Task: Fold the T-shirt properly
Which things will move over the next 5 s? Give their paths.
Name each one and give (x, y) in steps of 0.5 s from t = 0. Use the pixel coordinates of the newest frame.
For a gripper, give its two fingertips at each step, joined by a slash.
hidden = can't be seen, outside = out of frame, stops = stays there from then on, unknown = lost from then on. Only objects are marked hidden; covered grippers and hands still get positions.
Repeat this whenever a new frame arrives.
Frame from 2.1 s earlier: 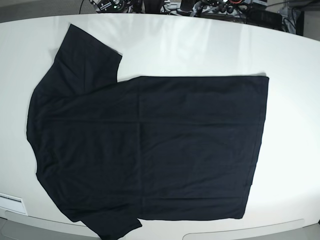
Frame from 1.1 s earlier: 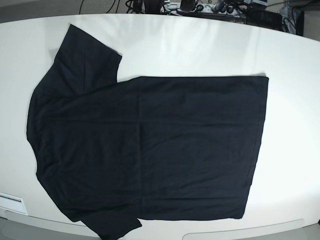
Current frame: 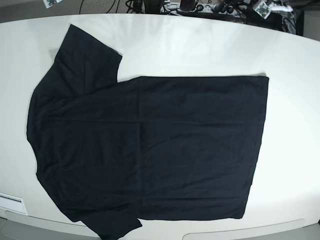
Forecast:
black T-shirt: (140, 140) (140, 140) (140, 140) (140, 140) (140, 141) (139, 141) (139, 140) (138, 137) (138, 121) (135, 108) (134, 123)
robot's left gripper: (259, 16)/(258, 16) (273, 68)/(272, 68) (276, 84)/(275, 65) (262, 82)/(262, 64) (241, 83)/(241, 82) (242, 83)/(242, 82) (242, 84)/(242, 83) (249, 83)/(249, 82) (253, 73)/(253, 72) (251, 52)/(251, 51) (250, 102)/(250, 101)
robot's right gripper: outside (61, 21)/(61, 21) (62, 27)/(61, 28) (63, 28)/(62, 29) (62, 32)/(61, 32) (60, 61)/(46, 69) (76, 66)/(65, 73) (64, 66)/(63, 67) (49, 52)/(48, 53) (51, 29)/(50, 30) (42, 79)/(41, 80)

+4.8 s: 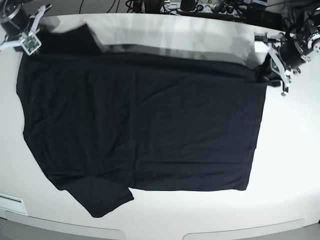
black T-shirt: (134, 119) (135, 130) (136, 135) (137, 137) (137, 137) (138, 127) (137, 104) (136, 85) (137, 79) (140, 77) (140, 77)
robot's left gripper: (255, 81)/(255, 80) (242, 115)/(241, 114) (247, 121)/(246, 120) (253, 136)/(247, 128) (250, 136)/(249, 136) (229, 120)/(229, 119) (236, 77)/(236, 77) (232, 53)/(232, 52) (241, 66)/(241, 66) (268, 135)/(267, 135) (287, 144)/(283, 145)
robot's right gripper: (41, 52)/(39, 53) (43, 98)/(42, 99) (58, 114)/(57, 115) (55, 129)/(41, 138) (54, 128)/(54, 128) (66, 100)/(66, 100) (60, 65)/(60, 65) (55, 47)/(55, 47) (54, 52)/(54, 52) (49, 81)/(43, 84) (50, 80)/(44, 84)

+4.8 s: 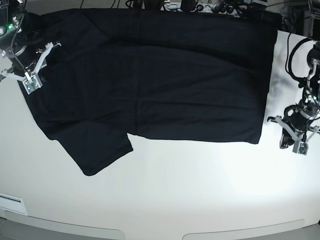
black T-shirt: (140, 77) (140, 77) (140, 77) (140, 77) (140, 77) (140, 77) (140, 77) (141, 77) (144, 77) (150, 80) (155, 83)
robot's left gripper: (289, 154)/(289, 154) (268, 141)/(258, 143) (242, 135)/(241, 135) (240, 134)/(239, 134) (240, 134)/(239, 134) (241, 142)/(240, 142) (243, 143)/(241, 143) (243, 142)/(242, 142) (248, 143)/(247, 143) (264, 145)/(263, 145) (263, 171)/(262, 171)
robot's right gripper: (49, 80)/(43, 83) (50, 82)/(44, 85) (52, 117)/(37, 124) (64, 147)/(52, 150) (70, 142)/(60, 143) (69, 151)/(69, 151) (67, 141)/(53, 142) (76, 140)/(71, 141) (69, 151)/(68, 151) (67, 129)/(66, 130) (55, 140)/(54, 140)

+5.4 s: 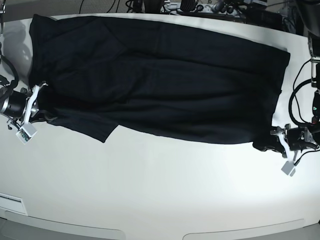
black T-shirt: (154, 79) (155, 73) (156, 68) (154, 65) (154, 64) (153, 63) (153, 63) (153, 63) (153, 63) stops
robot's left gripper: (257, 152)/(257, 151) (270, 146)/(269, 146) (277, 139)/(277, 139) (270, 114)/(270, 113) (270, 96)/(270, 95) (271, 76)/(264, 66) (273, 89)/(265, 79) stops
robot's right gripper: (59, 118)/(58, 119) (61, 114)/(61, 114) (62, 101)/(61, 102) (62, 98)/(61, 99) (60, 94)/(60, 95) (71, 91)/(62, 105) (74, 115)/(59, 122) (76, 112)/(62, 116) (81, 124)/(80, 124) (99, 80)/(98, 82) (98, 37)/(98, 39)

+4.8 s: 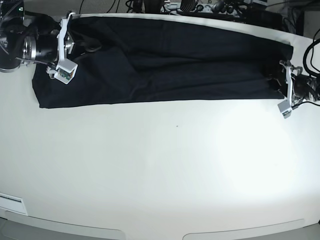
black T-shirt: (154, 61) (154, 60) (154, 60) (154, 59) (154, 59) (154, 59) (148, 68) (144, 81) (142, 91) (151, 89) (153, 89)
robot's left gripper: (272, 90)/(264, 79) (271, 90)/(264, 79) (271, 90)/(264, 79) (273, 90)/(265, 79) (270, 108)/(264, 101) (259, 74)/(259, 73) (247, 65)/(246, 65) (240, 79)/(240, 79) (251, 94)/(251, 94) (267, 108)/(266, 108) (295, 137)/(295, 136)
robot's right gripper: (103, 48)/(102, 49) (94, 33)/(93, 35) (70, 40)/(70, 41) (95, 35)/(91, 46) (84, 77)/(84, 78) (82, 73)/(81, 73) (86, 67)/(86, 67) (65, 90)/(64, 90) (58, 112)/(57, 113) (54, 118)/(53, 118) (89, 97)/(89, 98)

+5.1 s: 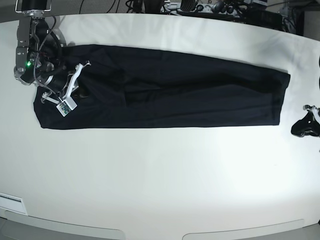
black T-shirt: (153, 89) (137, 94) (136, 93) (136, 93) (136, 93) (136, 93) (137, 96) (136, 99) (132, 102) (121, 101) (110, 101)
robot's left gripper: (297, 137)/(297, 137) (291, 123)/(291, 123) (306, 110)/(291, 109) (285, 99)/(273, 100) (258, 101)/(247, 102) (248, 100)/(247, 100) (248, 103)/(247, 103) (242, 103)/(241, 102) (226, 119)/(225, 118) (189, 131)/(188, 130) (169, 125)/(168, 124)
robot's right gripper: (90, 94)/(89, 95) (67, 95)/(66, 95) (43, 116)/(25, 119) (14, 115)/outside (14, 114)/outside (19, 115)/(3, 116) (42, 103)/(41, 103) (52, 95)/(52, 95) stops

